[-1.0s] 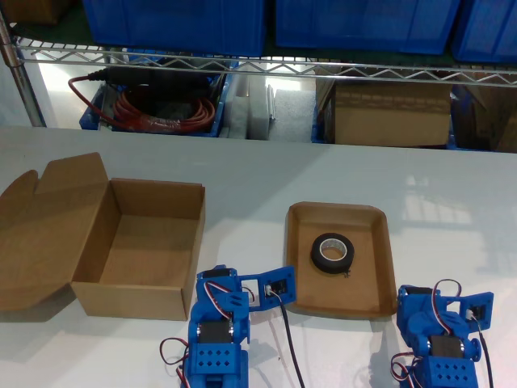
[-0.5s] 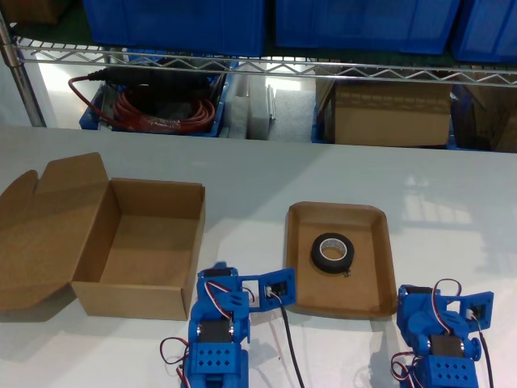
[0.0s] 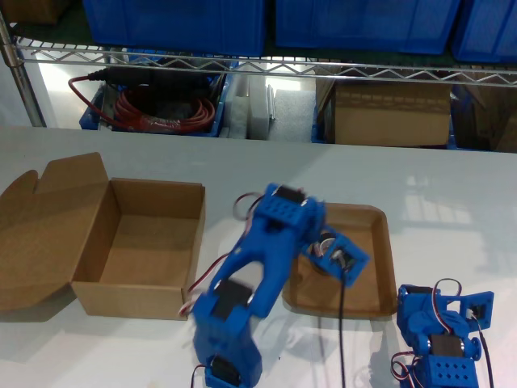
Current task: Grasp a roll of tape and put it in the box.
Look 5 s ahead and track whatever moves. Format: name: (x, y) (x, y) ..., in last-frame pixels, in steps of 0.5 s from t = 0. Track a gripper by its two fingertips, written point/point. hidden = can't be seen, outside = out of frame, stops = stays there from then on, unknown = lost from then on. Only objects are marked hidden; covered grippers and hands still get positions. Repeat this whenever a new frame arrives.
black tape roll: (332, 253) (332, 253) (332, 253) (333, 254) hidden (132, 183) hidden hidden (145, 251) stops
left gripper: (320, 212)/(303, 255) (344, 215)/(322, 263) (340, 226)/(324, 268) (340, 238)/(327, 269) (278, 194)/(271, 221) (134, 185)/(140, 206) (150, 219)/(158, 248) (181, 240)/(186, 260) (211, 261)/(214, 272) (225, 270)/(225, 277) (225, 270)/(226, 277)

